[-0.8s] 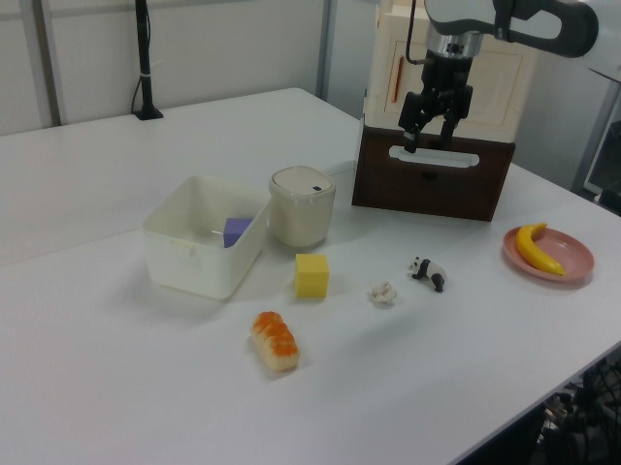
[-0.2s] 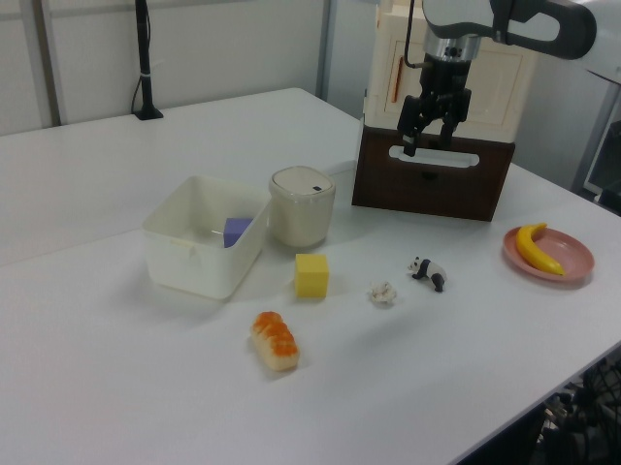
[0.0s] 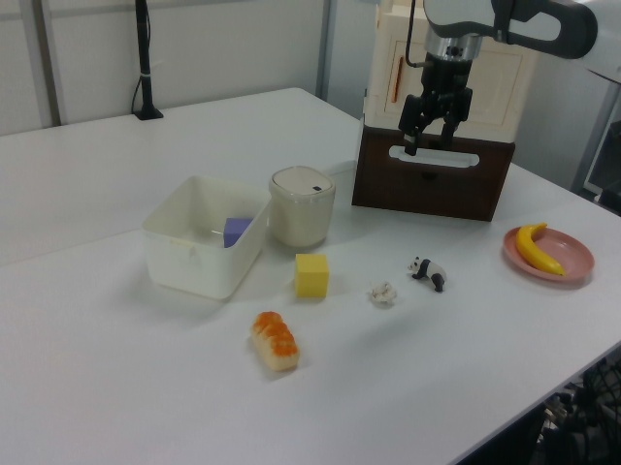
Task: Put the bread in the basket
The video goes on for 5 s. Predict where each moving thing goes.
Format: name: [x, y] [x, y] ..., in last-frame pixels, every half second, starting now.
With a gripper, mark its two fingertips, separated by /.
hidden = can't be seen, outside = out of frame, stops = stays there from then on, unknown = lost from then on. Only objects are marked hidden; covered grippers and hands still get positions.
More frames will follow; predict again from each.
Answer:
bread roll: [275, 341] [275, 341] [275, 341] [275, 341] [275, 341] [275, 341] [275, 341] [281, 337] [290, 333] [283, 296] [282, 248]
gripper: [444, 145]/[412, 154] [445, 146]/[412, 154] [439, 148]/[407, 156] [427, 159]/[396, 168] [419, 166]/[387, 177] [371, 203]/[341, 218] [304, 278]/[268, 301] [283, 326]/[246, 354] [293, 321]/[267, 341] [282, 299]/[275, 304] [282, 245]/[277, 247]

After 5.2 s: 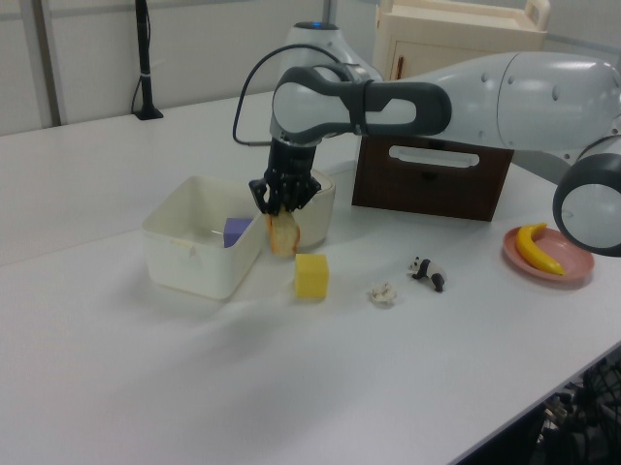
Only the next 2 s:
bread roll: [282, 230] [266, 193] [245, 208] [219, 222] [209, 227]
gripper: [282, 230]/[277, 231] [271, 189]/[264, 187] [282, 192]/[245, 172] [297, 196]/[254, 186] [350, 193]/[310, 200]

